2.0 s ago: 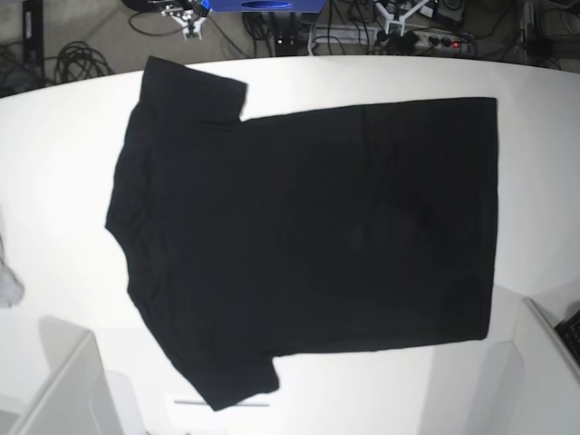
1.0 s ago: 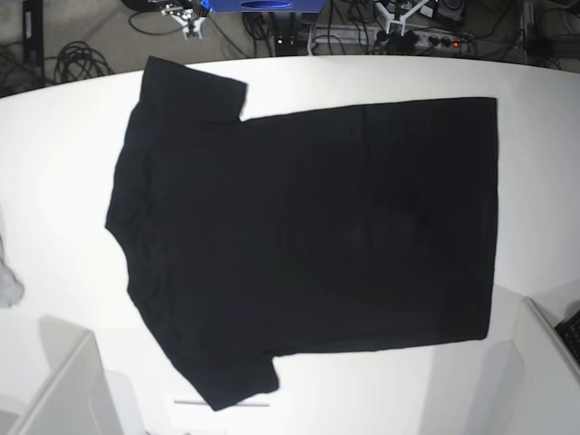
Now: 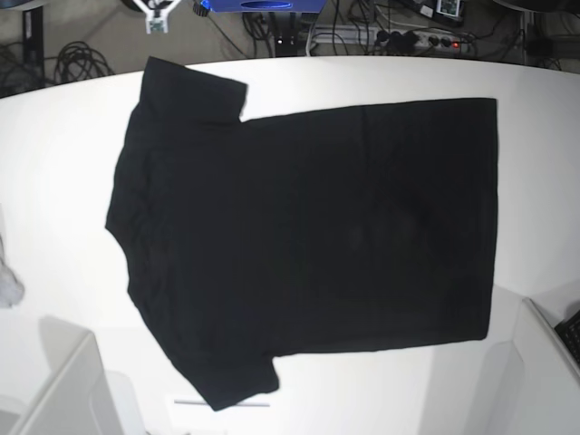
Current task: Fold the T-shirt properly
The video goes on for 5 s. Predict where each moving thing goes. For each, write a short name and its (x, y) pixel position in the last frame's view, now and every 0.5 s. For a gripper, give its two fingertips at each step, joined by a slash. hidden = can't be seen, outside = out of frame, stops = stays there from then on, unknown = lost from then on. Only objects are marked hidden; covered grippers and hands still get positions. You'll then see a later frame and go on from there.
black T-shirt: (297, 229) (297, 229) (297, 229) (297, 229) (297, 229) (297, 229) (297, 229) (297, 228) (297, 225) (297, 223) (292, 203)
robot's left gripper: (442, 16)/(442, 16) (469, 62)/(469, 62) (471, 86)/(471, 86) (499, 96)/(483, 98) (532, 105)/(517, 107) (539, 89)/(512, 96) (524, 95)/(499, 104) (509, 110)/(485, 120) (488, 120)/(471, 127) (480, 119)/(479, 119) (482, 97)/(481, 98)
robot's right gripper: (167, 5)/(166, 4) (131, 44)/(131, 44) (134, 100)/(133, 100) (113, 115)/(94, 109) (138, 117)/(117, 110) (163, 119)/(142, 115) (156, 115)/(155, 115) (156, 114)/(155, 114) (156, 114)/(155, 114) (153, 112)/(153, 112) (144, 80)/(144, 80)

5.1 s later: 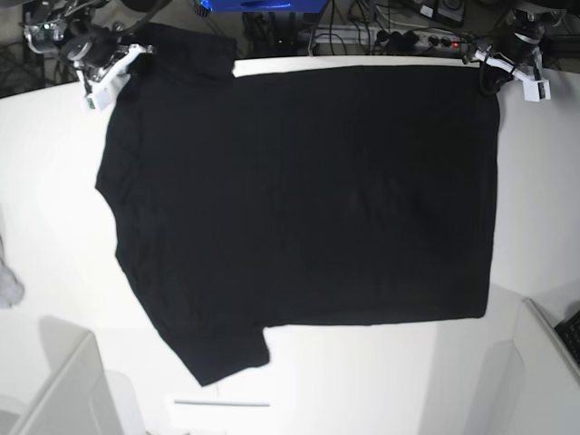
black T-shirt: (291, 198) (291, 200) (293, 210) (295, 222) (299, 234) (301, 238) (303, 242) (304, 245) stops
robot's left gripper: (482, 96)/(481, 96) (478, 119)/(477, 120) (478, 126)/(478, 126) (495, 143)/(495, 143) (503, 155)/(502, 156) (509, 169)/(508, 170) (505, 190)/(505, 190) (507, 196)/(506, 197) (509, 204)/(508, 205) (537, 192)/(515, 212) (546, 151)/(518, 175)
robot's right gripper: (146, 80)/(146, 80) (139, 116)/(138, 116) (137, 141)/(136, 141) (141, 166)/(140, 166) (157, 196)/(157, 195) (178, 215)/(178, 215) (184, 232)/(183, 232) (185, 242)/(185, 242) (179, 244)/(179, 244) (183, 246)/(169, 241) (131, 226)/(114, 211)

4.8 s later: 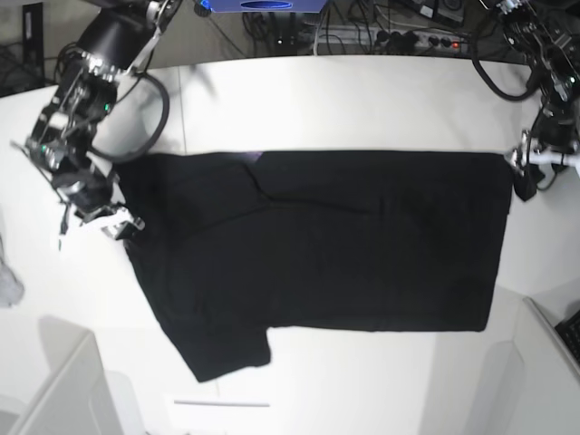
black T-shirt: (305, 247) (305, 247) (305, 247) (305, 247) (305, 247) (305, 246) (309, 235) (309, 219) (307, 201) (307, 187) (305, 179)
robot's left gripper: (551, 175)/(521, 199) (539, 126)/(514, 150) (526, 152)/(502, 176) (519, 166)/(498, 191) (512, 169)/(500, 185) (503, 173)/(502, 174) (506, 161)/(505, 162) (513, 146)/(512, 147) (506, 123)/(505, 124) (504, 107)/(503, 108) (506, 104)/(504, 105)
robot's right gripper: (138, 253)/(122, 242) (132, 185)/(116, 168) (136, 165)/(127, 145) (136, 183)/(128, 162) (128, 187)/(121, 167) (126, 183)/(125, 178) (127, 170)/(127, 169) (123, 152)/(123, 151) (123, 128)/(123, 127) (124, 112)/(123, 111) (113, 102)/(113, 101)

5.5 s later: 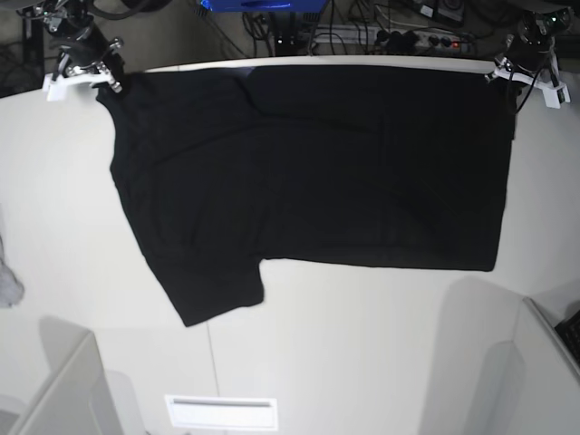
robot's left gripper: (505, 99)/(504, 100) (544, 84)/(516, 103) (578, 116)/(547, 132) (553, 135)/(553, 135) (553, 134)/(552, 134) (553, 134)/(552, 134) (548, 127)/(548, 127) (578, 163)/(543, 177) (555, 237)/(517, 245) (519, 268)/(483, 277) (502, 269)/(467, 280)
robot's right gripper: (114, 100)/(114, 99) (87, 100)/(80, 85) (113, 176)/(101, 165) (143, 258)/(130, 248) (150, 298)/(124, 282) (175, 293)/(148, 285) (167, 286)/(164, 285) stops

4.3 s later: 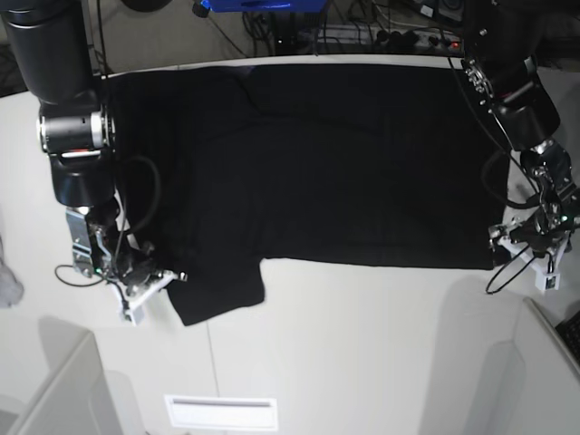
black T-shirt: (304, 173) (304, 173) (304, 173) (304, 173) (304, 172) (304, 170) (304, 164) (304, 158) (303, 152) (301, 146) (302, 139)
robot's left gripper: (530, 258)/(493, 266) (503, 269)/(468, 279) (502, 266)/(467, 277) (485, 265)/(484, 265) (493, 257)/(492, 257) (499, 260)/(498, 260) (491, 244)/(490, 244) (501, 227)/(500, 226) (500, 214)/(498, 214) (510, 191)/(509, 191) (503, 174)/(502, 174)
robot's right gripper: (167, 285)/(167, 285) (166, 285)/(165, 285) (166, 285)/(165, 285) (166, 285)/(166, 285) (165, 288)/(164, 288) (160, 290)/(159, 289) (153, 277)/(152, 277) (140, 265)/(139, 265) (139, 250)/(138, 250) (142, 240)/(141, 240) (125, 229)/(124, 229)

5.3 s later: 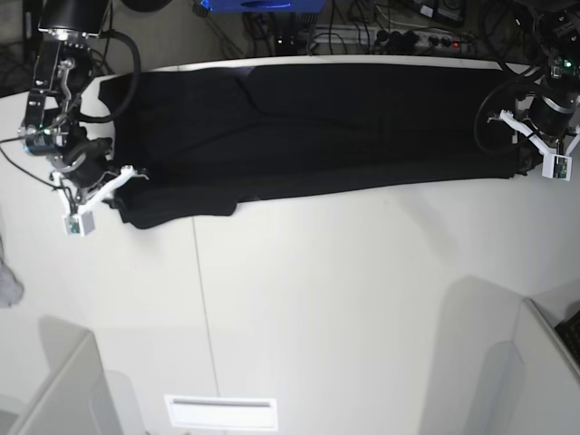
black T-shirt: (304, 133) (304, 131) (304, 128) (304, 124) (307, 123) (309, 122) (310, 122) (310, 122) (311, 122) (316, 143) (314, 176)
robot's left gripper: (518, 169)/(517, 169) (512, 157)/(511, 157) (512, 152)/(511, 152) (523, 136)/(522, 135) (524, 136)/(523, 136) (523, 134)/(522, 134) (525, 132)/(520, 131) (543, 135)/(501, 124) (508, 126)/(507, 126) (503, 144)/(503, 144) (497, 179)/(497, 179)
robot's right gripper: (125, 213)/(124, 213) (128, 194)/(127, 194) (131, 189)/(130, 189) (116, 179)/(115, 179) (129, 150)/(128, 150) (132, 136)/(131, 136) (134, 134)/(133, 134) (130, 148)/(111, 144) (141, 149)/(141, 149) (156, 153)/(156, 153) (152, 189)/(152, 189)

